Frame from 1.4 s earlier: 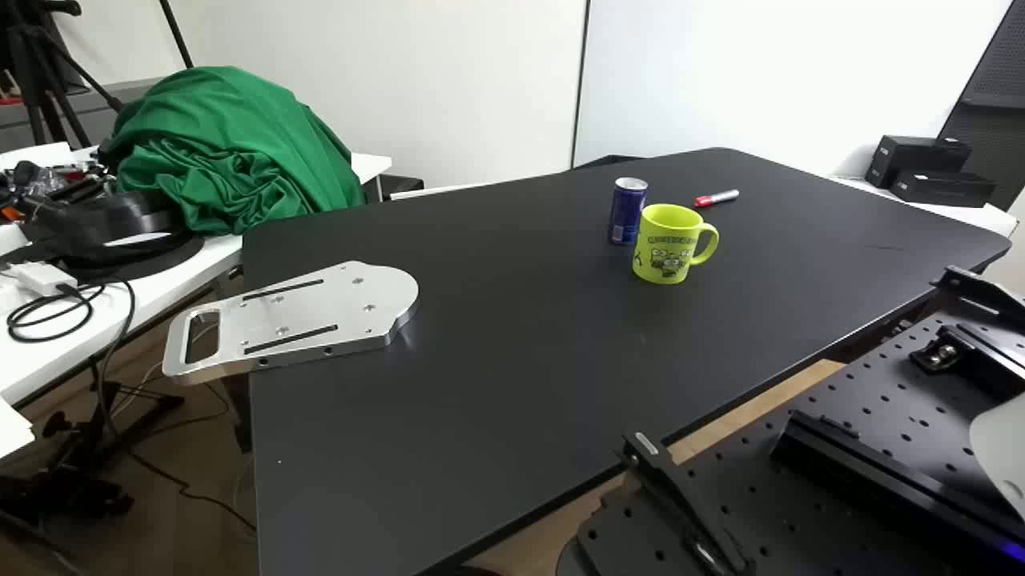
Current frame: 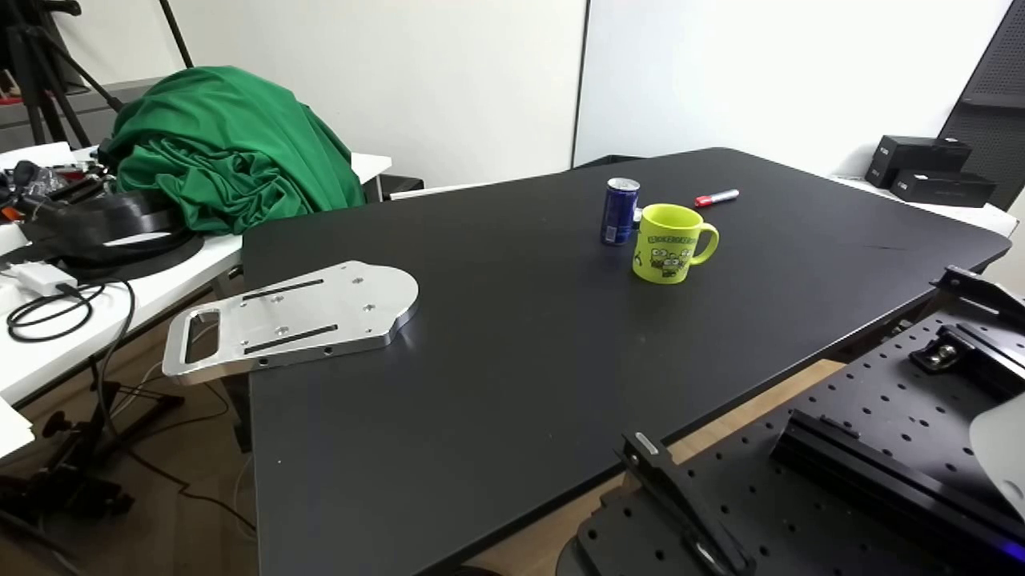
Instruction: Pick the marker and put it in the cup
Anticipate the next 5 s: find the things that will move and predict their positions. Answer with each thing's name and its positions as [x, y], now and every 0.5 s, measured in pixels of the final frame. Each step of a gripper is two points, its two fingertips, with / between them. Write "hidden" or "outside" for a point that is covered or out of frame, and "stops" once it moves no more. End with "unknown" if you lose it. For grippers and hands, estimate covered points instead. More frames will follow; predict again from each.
gripper: outside outside outside outside outside [778, 33]/[737, 16] [728, 127]/[696, 108] [699, 171]/[668, 153] [722, 188]/[688, 172] [741, 198]/[705, 184] [741, 201]/[704, 187]

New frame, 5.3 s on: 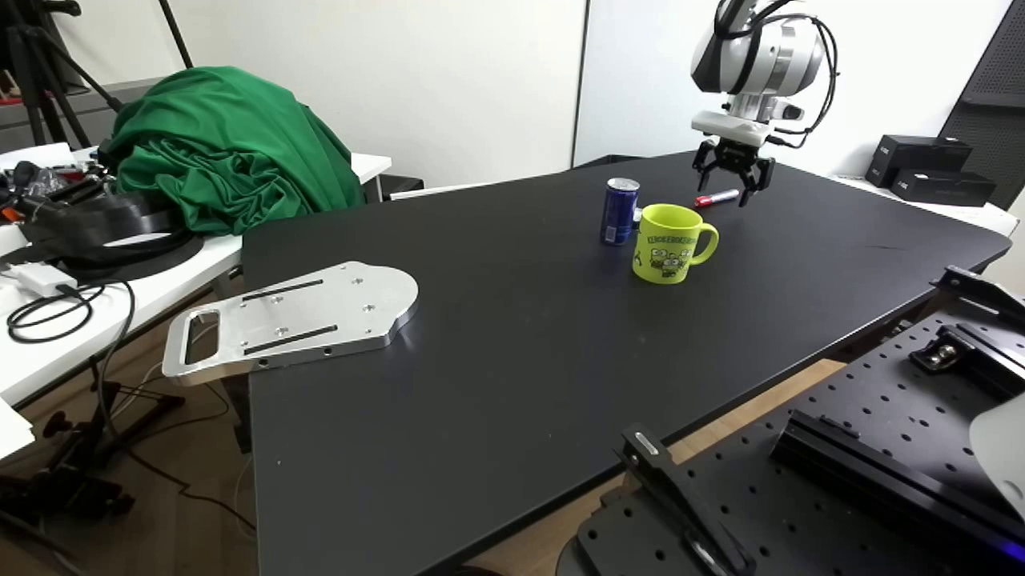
grey marker with red cap: [716, 198] [715, 190] [714, 182] [663, 143] [612, 104] [586, 65] [650, 74] [670, 112] [669, 143] [665, 171] [666, 197]
gripper: [741, 204]/[703, 191] [727, 210]/[708, 202] [711, 190]/[703, 186] [647, 133]/[640, 128] [554, 118]/[546, 112] [586, 51]/[575, 47] [655, 62]/[645, 59] [674, 102]/[665, 98] [669, 134]/[661, 130] [665, 160]/[658, 156] [665, 185]/[658, 181]

